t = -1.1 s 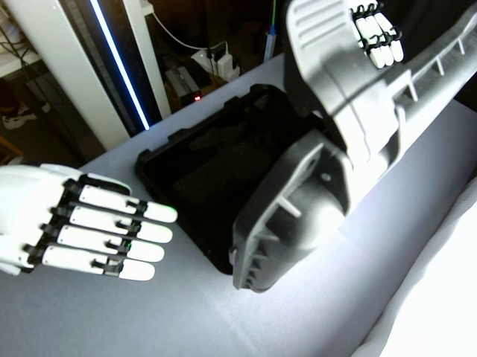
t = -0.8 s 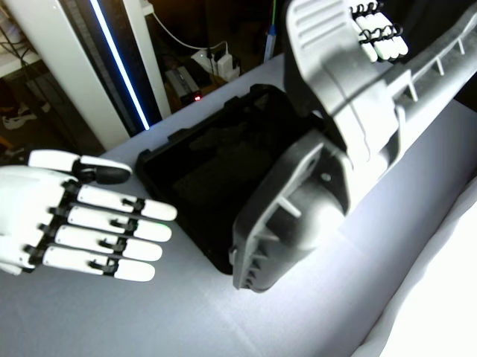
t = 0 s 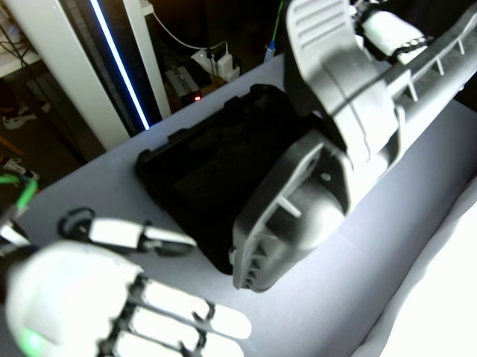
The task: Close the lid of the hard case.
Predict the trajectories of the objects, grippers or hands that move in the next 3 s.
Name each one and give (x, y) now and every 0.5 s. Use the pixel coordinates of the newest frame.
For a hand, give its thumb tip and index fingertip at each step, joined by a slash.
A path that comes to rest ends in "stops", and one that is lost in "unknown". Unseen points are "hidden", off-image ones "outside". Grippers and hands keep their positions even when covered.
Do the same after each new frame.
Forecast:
black hard case lid: (356, 152) (352, 148) (329, 131) (275, 119) (250, 123) (247, 131) (247, 141)
left robot hand: (195, 245)/(250, 328) (217, 234)/(286, 332) (214, 196)/(283, 271) (190, 163)/(260, 205) (169, 166)/(228, 203) (155, 174)/(204, 212) (146, 176)/(189, 210)
right robot hand: (362, 79)/(426, 98) (373, 90)/(453, 118) (365, 80)/(450, 101) (343, 60)/(419, 82) (323, 53)/(391, 77) (312, 51)/(377, 70) (303, 49)/(369, 57)

